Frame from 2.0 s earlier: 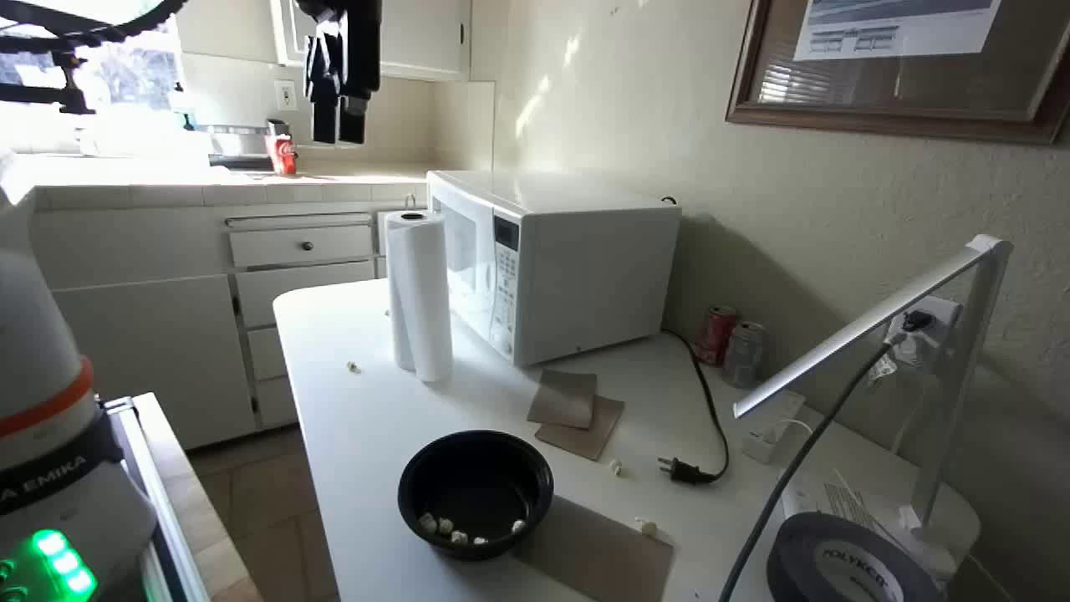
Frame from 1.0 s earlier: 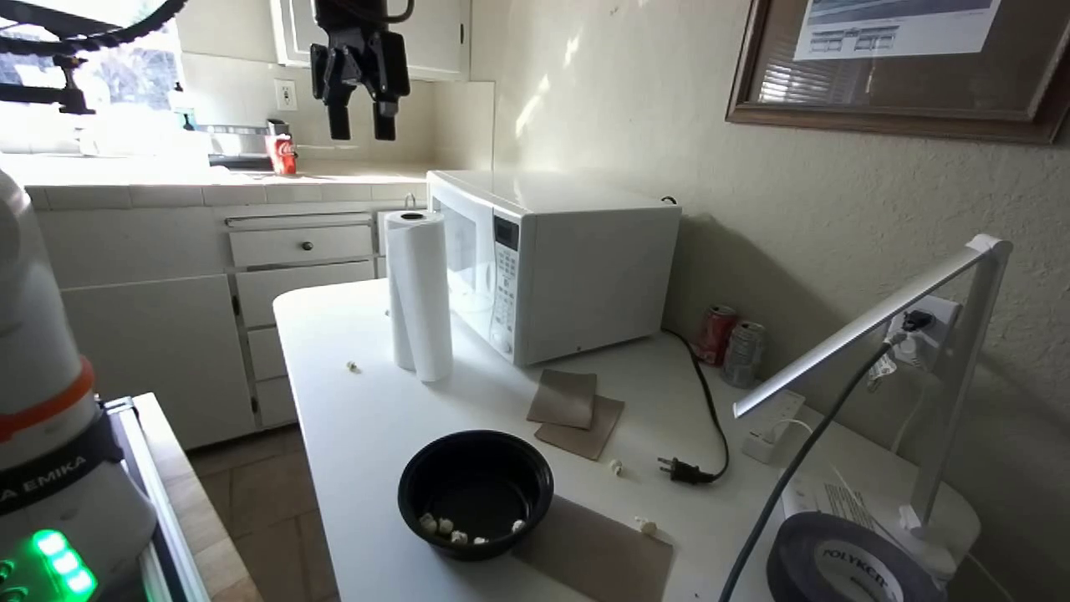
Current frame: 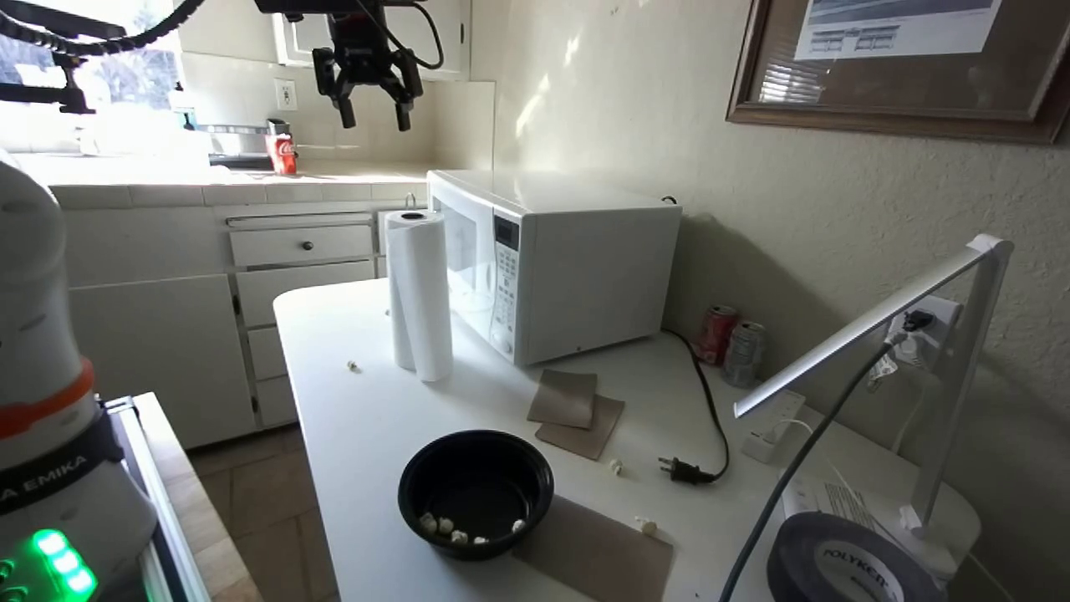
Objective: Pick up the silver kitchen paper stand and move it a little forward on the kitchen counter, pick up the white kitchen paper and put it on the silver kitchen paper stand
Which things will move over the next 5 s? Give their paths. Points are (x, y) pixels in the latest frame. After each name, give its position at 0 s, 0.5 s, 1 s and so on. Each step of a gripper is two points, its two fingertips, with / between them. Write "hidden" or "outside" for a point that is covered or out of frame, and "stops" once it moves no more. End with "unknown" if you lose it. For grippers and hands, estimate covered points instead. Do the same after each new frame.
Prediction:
gripper: (405, 132)/(353, 130) (393, 151)/(341, 148) (398, 170)/(348, 167) (398, 169)/(348, 165) (412, 187)/(367, 184) (420, 196)/(378, 194) (420, 202)/(384, 201) (419, 204)/(390, 203) (416, 205)/(398, 204) stops

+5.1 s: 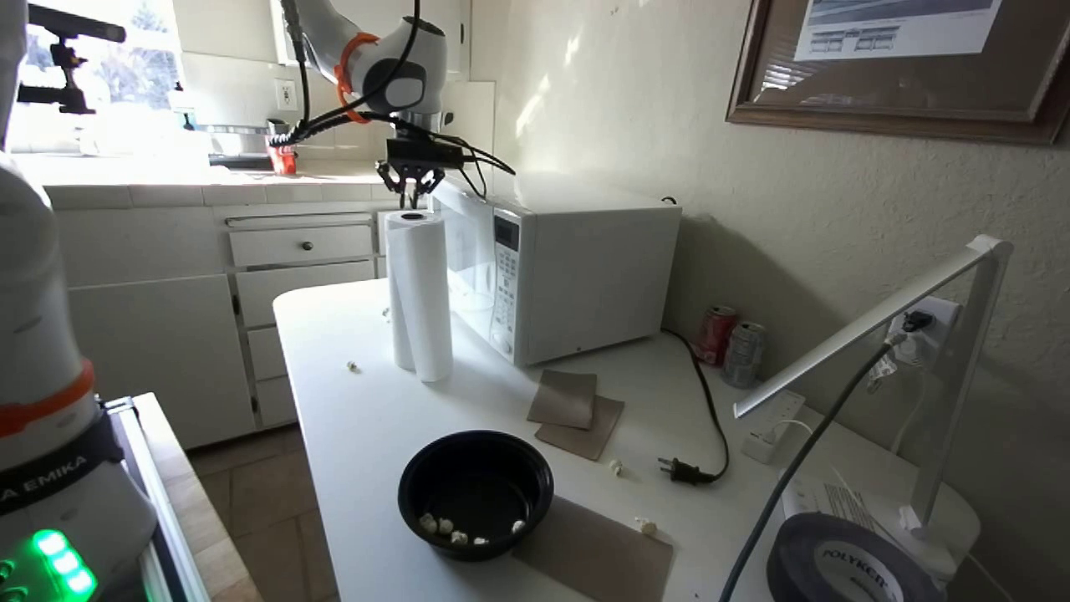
silver wire paper towel stand: (411, 261) (408, 259) (408, 259) (406, 261) (404, 261) (395, 261) (385, 263) (378, 263) (373, 264) stops
gripper: (414, 207)/(403, 207) (411, 206)/(408, 206) (410, 206)/(407, 206) (410, 205)/(407, 205) (404, 206)/(402, 206) (399, 204)/(396, 204) (389, 205)/(386, 205) (382, 205)/(379, 205) (378, 206)/(375, 206) (385, 206)/(365, 203) (397, 192)/(355, 187)

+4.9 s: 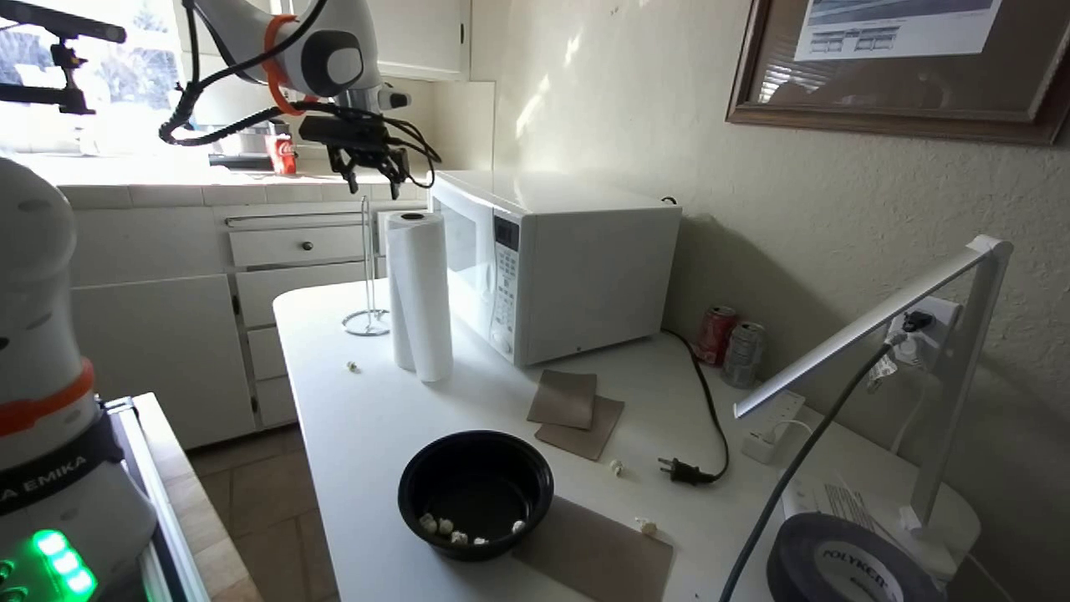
white paper towel roll: (420, 296) (420, 296) (420, 296) (420, 296) (420, 296) (420, 296) (421, 296) (420, 288) (403, 249) (395, 195) (396, 155)
gripper: (394, 198)/(357, 193) (398, 170)/(354, 166) (408, 149)/(361, 142) (424, 175)/(375, 165) (430, 209)/(381, 199) (448, 217)/(401, 209) (447, 228)/(417, 223) (439, 228)/(431, 228) (422, 184)/(415, 183) (413, 124)/(406, 124) (411, 85)/(404, 85)

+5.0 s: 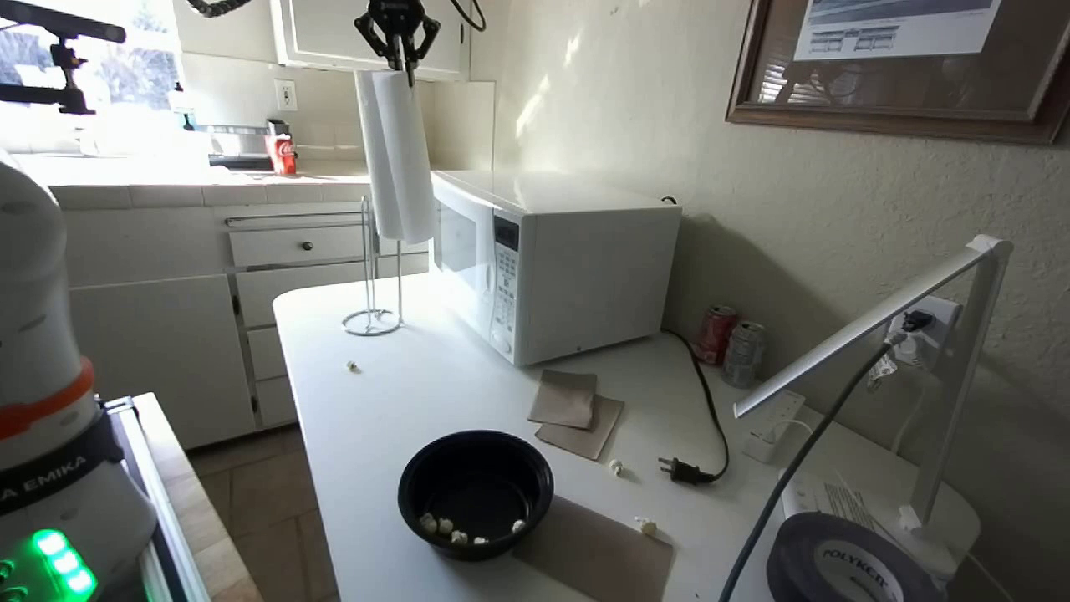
white paper towel roll: (396, 155) (397, 154) (398, 152) (397, 153) (396, 163) (396, 174) (396, 184) (395, 193) (393, 201) (393, 213) (392, 225)
gripper: (411, 85)/(404, 85) (411, 58)/(405, 58) (414, 71)/(407, 71) (413, 87)/(406, 86) (414, 100)/(407, 99) (414, 113)/(408, 113) (415, 124)/(408, 123) (414, 134)/(408, 133) (412, 141)/(406, 140) (413, 154)/(407, 154) (412, 167)/(406, 167)

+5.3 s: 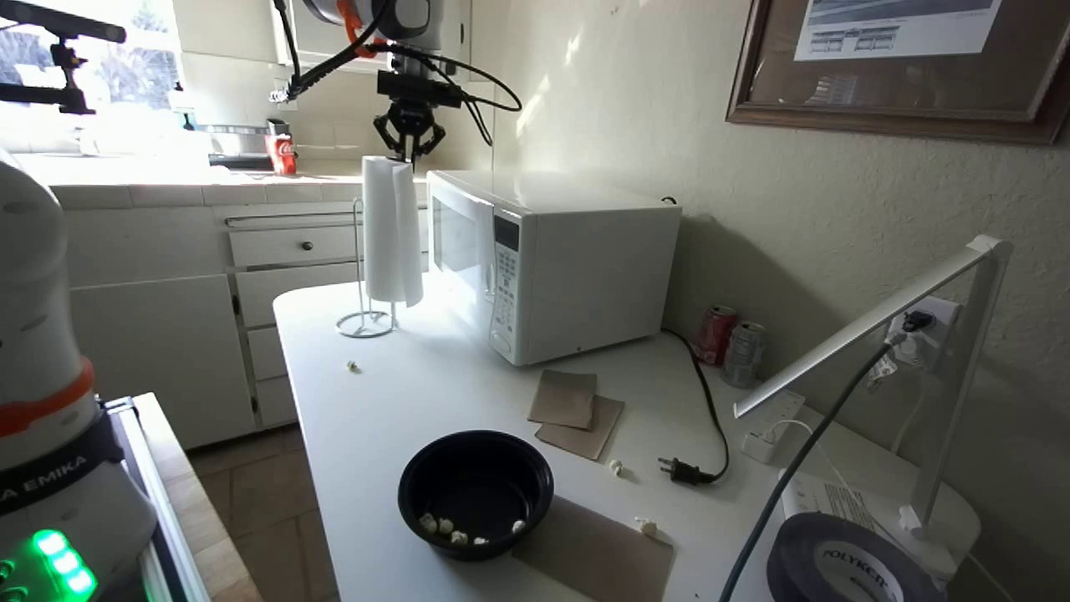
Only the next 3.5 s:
white paper towel roll: (391, 231) (390, 241) (390, 249) (390, 255) (388, 259) (393, 265) stops
gripper: (411, 173)/(405, 172) (410, 183)/(404, 183) (409, 193)/(402, 192) (408, 199)/(402, 199) (407, 202)/(400, 202) (416, 200)/(388, 199) (426, 174)/(380, 173) (416, 126)/(368, 124)

